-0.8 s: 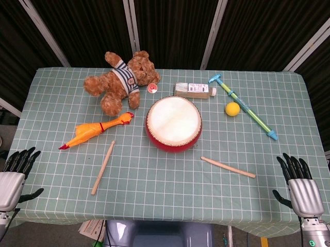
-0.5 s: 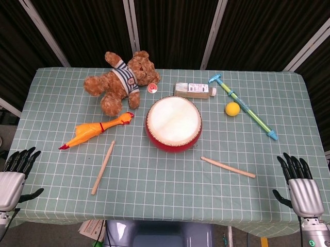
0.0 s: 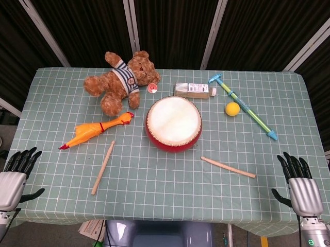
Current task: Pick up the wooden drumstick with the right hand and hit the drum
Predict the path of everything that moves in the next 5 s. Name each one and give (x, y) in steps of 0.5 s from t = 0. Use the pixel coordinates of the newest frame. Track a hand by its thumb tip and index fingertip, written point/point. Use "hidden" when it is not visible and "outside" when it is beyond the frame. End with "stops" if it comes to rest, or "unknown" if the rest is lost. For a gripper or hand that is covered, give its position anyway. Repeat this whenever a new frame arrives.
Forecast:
wooden drumstick: (228, 167) (228, 167) (228, 167) (228, 167) (228, 167) (228, 168) (225, 161) (228, 149) (233, 126) (231, 109) (213, 119)
right robot hand: (272, 189)/(278, 155) (261, 183)/(262, 167) (247, 178)/(249, 168) (242, 176)/(243, 168) (243, 175)/(244, 169) (243, 175)/(243, 170) (240, 168)/(241, 164) (244, 158)/(246, 154) (244, 139)/(247, 134) (240, 125)/(243, 120) (230, 128)/(232, 122)

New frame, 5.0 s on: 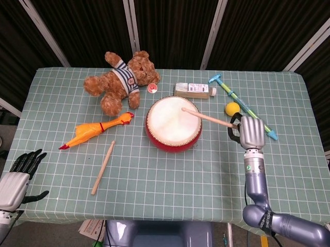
wooden drumstick: (213, 119) (206, 122) (222, 110) (231, 104) (212, 124) (210, 139) (223, 138) (232, 158) (227, 173) (225, 172) (224, 172)
right robot hand: (230, 128)/(232, 122) (226, 127)/(226, 121) (233, 123)/(236, 118) (237, 122)/(241, 117) (230, 129)/(231, 124) (228, 134)/(227, 128) (243, 140)/(244, 134) (250, 164)/(251, 158) (245, 177)/(245, 171) (246, 175)/(245, 163) (253, 176)/(252, 151)

